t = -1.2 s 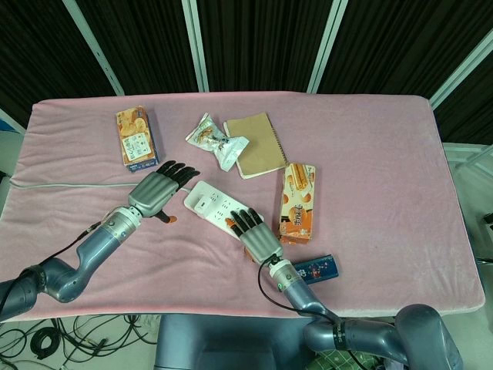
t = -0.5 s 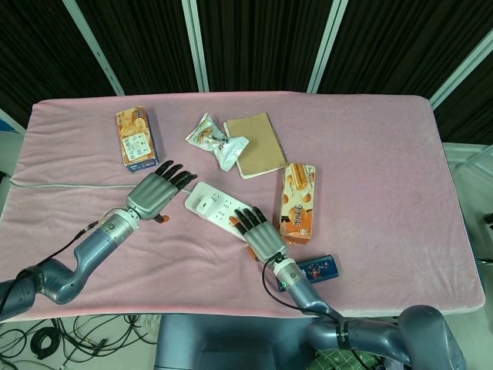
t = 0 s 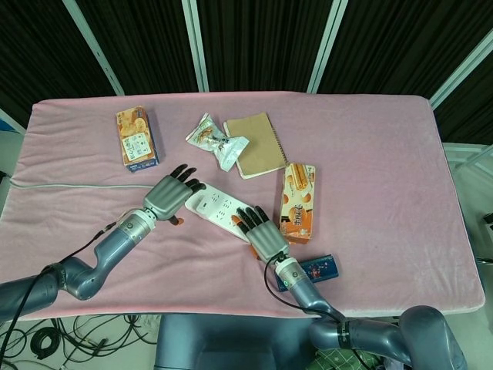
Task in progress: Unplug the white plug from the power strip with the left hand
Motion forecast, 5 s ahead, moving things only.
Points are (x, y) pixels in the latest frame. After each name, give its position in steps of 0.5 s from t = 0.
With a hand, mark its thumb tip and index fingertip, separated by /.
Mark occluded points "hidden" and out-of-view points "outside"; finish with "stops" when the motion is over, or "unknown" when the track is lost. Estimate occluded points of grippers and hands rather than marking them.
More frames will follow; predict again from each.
left robot hand: (183, 220)/(206, 187) (197, 220)/(218, 191) (203, 217)/(219, 192) (204, 219)/(219, 195) (203, 220)/(218, 197) (206, 220)/(221, 198) (206, 219)/(221, 200) (205, 217)/(218, 200) (202, 216)/(215, 199) (199, 216)/(213, 200) (198, 215)/(211, 200)

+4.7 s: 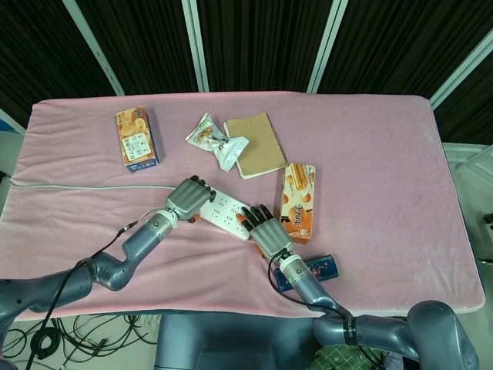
white plug: (200, 203) (198, 202) (196, 202) (196, 200) (195, 198) (197, 199) (197, 193) (171, 194) (134, 218) (121, 224) (130, 219)
left robot hand: (199, 216)/(212, 200) (197, 214)/(210, 199) (195, 215)/(207, 201) (195, 213)/(208, 197) (192, 211)/(206, 194) (195, 212)/(208, 193) (198, 205)/(208, 185) (170, 207)/(181, 186) (134, 232)/(145, 211) (121, 243)/(130, 217) (119, 251)/(132, 207)
right robot hand: (257, 244)/(236, 215) (256, 246)/(235, 216) (256, 247)/(232, 218) (257, 247)/(232, 218) (257, 248)/(231, 219) (257, 249)/(231, 222) (257, 249)/(232, 222) (258, 234)/(239, 200) (319, 214)/(309, 174) (364, 219)/(358, 177) (381, 220)/(380, 179)

